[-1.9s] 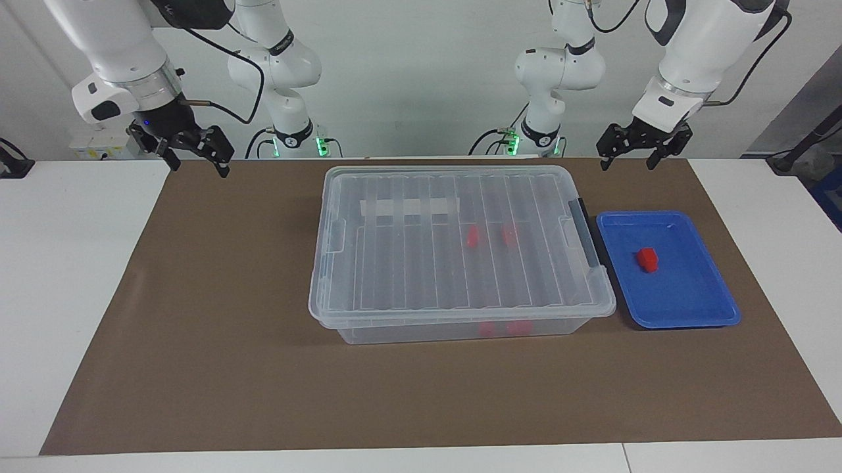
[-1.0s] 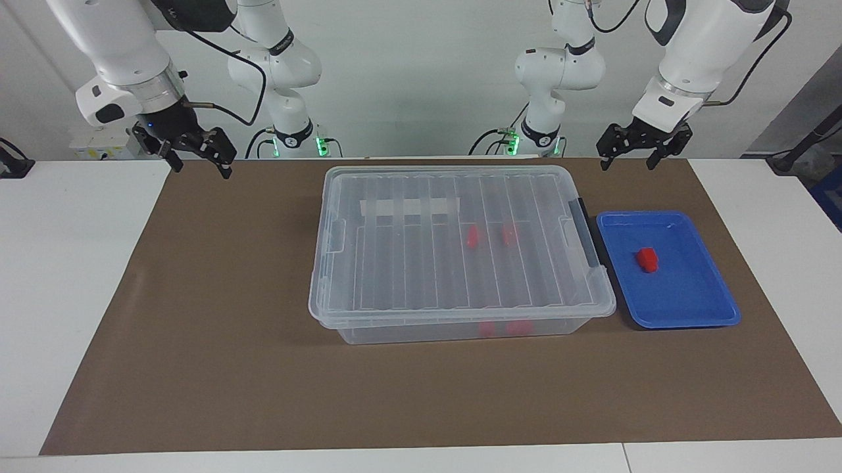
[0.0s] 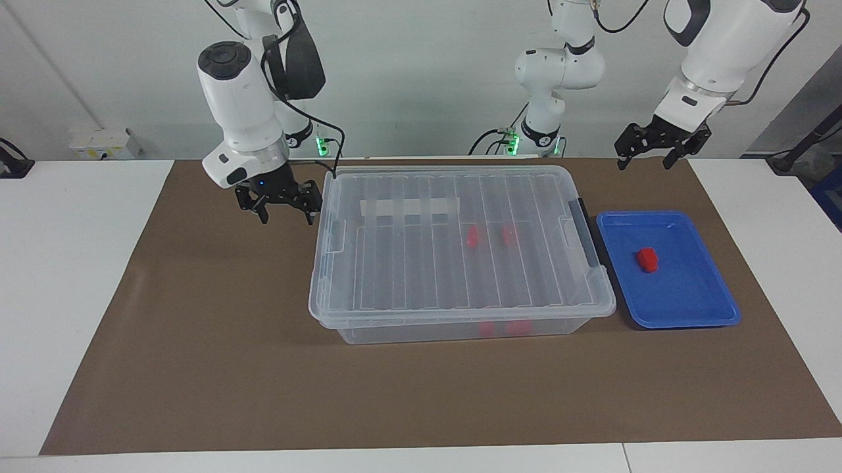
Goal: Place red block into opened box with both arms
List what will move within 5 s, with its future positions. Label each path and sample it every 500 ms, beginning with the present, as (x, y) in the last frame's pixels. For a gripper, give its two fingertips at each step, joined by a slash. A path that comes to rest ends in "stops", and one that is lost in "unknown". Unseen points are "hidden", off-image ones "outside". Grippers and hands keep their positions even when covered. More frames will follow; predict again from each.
clear plastic lid: (455, 244) (455, 244) (452, 244) (431, 243) (399, 245) (367, 246) (349, 246) stops
robot's left gripper: (625, 166)/(667, 165) (676, 157)/(718, 159) (683, 154)/(726, 157) (676, 173)/(719, 174) (664, 209)/(703, 208) (651, 242)/(684, 236) (643, 257)/(675, 250) (639, 260)/(672, 256) (630, 256)/(662, 254) (637, 258)/(649, 257) (649, 249)/(661, 248)
robot's right gripper: (267, 221)/(310, 222) (289, 239)/(329, 240) (283, 241)/(322, 242) (259, 244)/(298, 247) (228, 248)/(268, 250) (195, 249)/(235, 250) (180, 248)/(220, 249) (173, 247)/(213, 249) (181, 235)/(223, 236) (183, 198)/(227, 201) (163, 165)/(211, 168)

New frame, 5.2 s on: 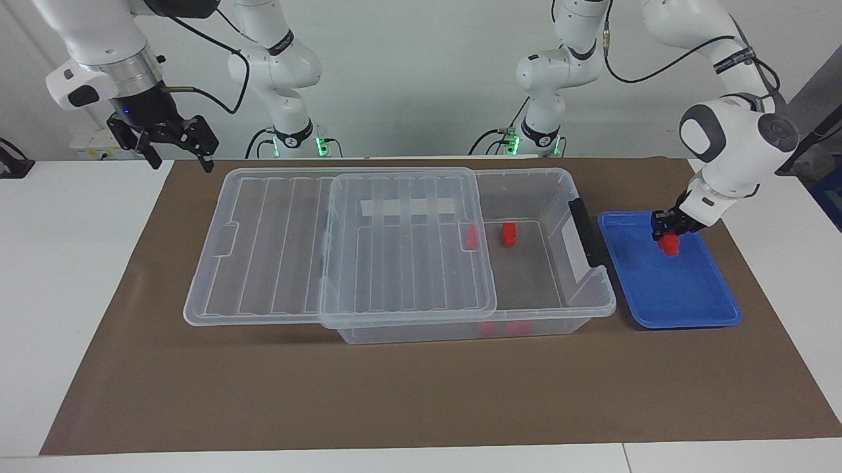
red block: (668, 243) (642, 228) (592, 220) (545, 228) (537, 243) (535, 250) (533, 257) (527, 266) (525, 275) stops
robot's left gripper: (658, 238)/(671, 238) (631, 222)/(645, 220) (576, 215)/(588, 211) (529, 228)/(541, 224) (524, 243)/(536, 239) (524, 251)/(536, 247) (525, 257)/(536, 254) (517, 267)/(529, 264) (515, 276)/(527, 273) stops

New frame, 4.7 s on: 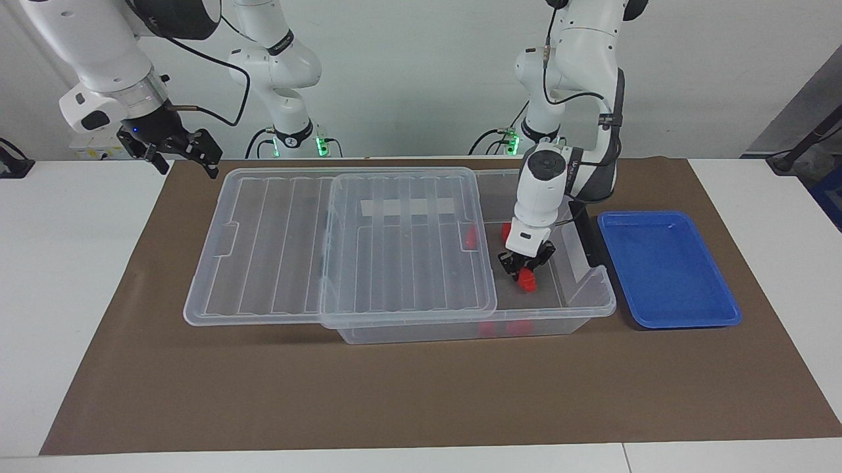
robot's left gripper: (516, 279)/(528, 276) (516, 280)/(528, 276) (507, 280)/(539, 271) (510, 280)/(541, 271) (514, 276)/(547, 266) (521, 266)/(554, 254) (529, 251)/(563, 237) (549, 229)/(587, 218) (599, 193)/(640, 187) (646, 180)/(689, 180) (656, 185)/(698, 189)
robot's right gripper: (167, 170)/(213, 174) (167, 170)/(213, 174) (167, 170)/(213, 174) (167, 169)/(213, 173) (167, 169)/(213, 173) (167, 169)/(212, 173) (164, 172)/(210, 176) (157, 182)/(202, 187) (170, 216)/(184, 218) (181, 237)/(182, 237) (187, 253)/(187, 253)

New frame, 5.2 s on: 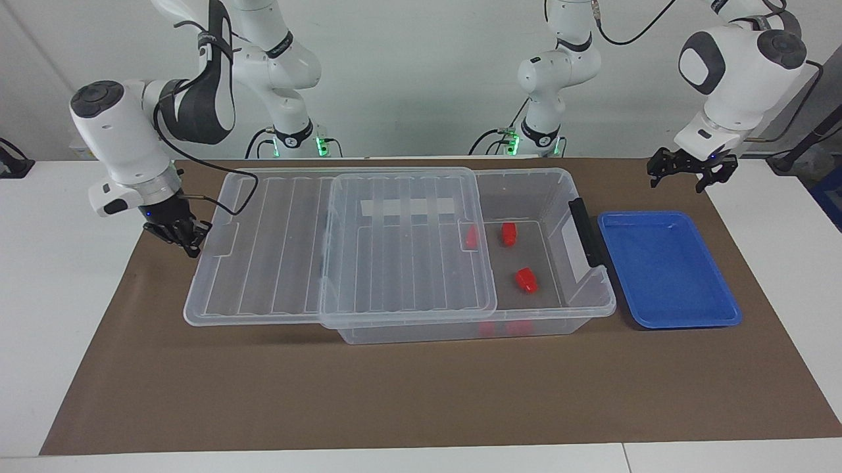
clear plastic lid: (342, 246) (363, 244) (395, 243) (424, 243) (444, 243) (453, 244) stops
robot's left gripper: (657, 184)/(699, 188) (649, 183)/(690, 184) (621, 188)/(662, 186) (605, 194)/(645, 194) (601, 200)/(642, 199) (602, 195)/(644, 194) (599, 181)/(643, 181) (595, 178)/(639, 178) (596, 178)/(639, 178) (603, 172)/(647, 172) (607, 170)/(651, 169)
robot's right gripper: (194, 254)/(194, 254) (220, 253)/(220, 253) (255, 251)/(256, 251) (284, 247)/(284, 247) (301, 244)/(301, 244) (313, 241)/(313, 241) (312, 241)/(313, 241) (284, 246)/(284, 246) (222, 229)/(245, 231) (163, 178)/(207, 185) (164, 169)/(209, 176)

